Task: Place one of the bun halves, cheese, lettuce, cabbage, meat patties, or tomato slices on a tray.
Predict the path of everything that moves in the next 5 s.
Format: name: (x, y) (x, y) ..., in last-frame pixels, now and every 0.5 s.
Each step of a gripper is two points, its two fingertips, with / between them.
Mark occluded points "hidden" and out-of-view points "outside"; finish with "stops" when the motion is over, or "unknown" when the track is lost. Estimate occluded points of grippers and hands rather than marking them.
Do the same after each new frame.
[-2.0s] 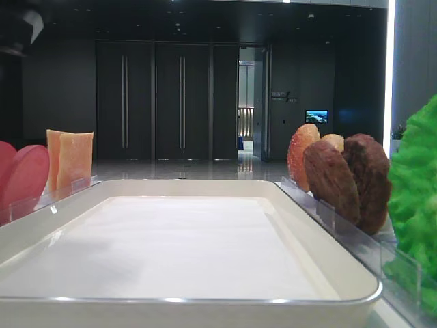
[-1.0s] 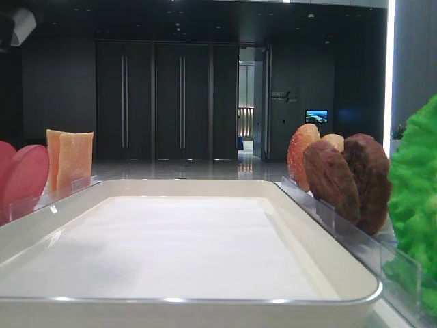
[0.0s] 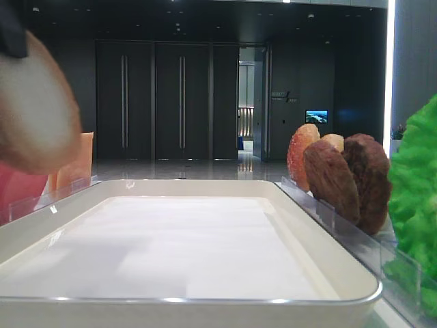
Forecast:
toasted bun half: (30, 102) (152, 145) (168, 172) (177, 206) (175, 216) (166, 223) (151, 242) (145, 262) stops
black robot gripper: (19, 55)/(0, 70) (144, 108)/(110, 119) (157, 137)/(126, 150) (165, 170)/(134, 186) (162, 182)/(130, 199) (157, 185)/(110, 214) (136, 170)/(56, 212) (87, 144)/(3, 178) outside outside outside

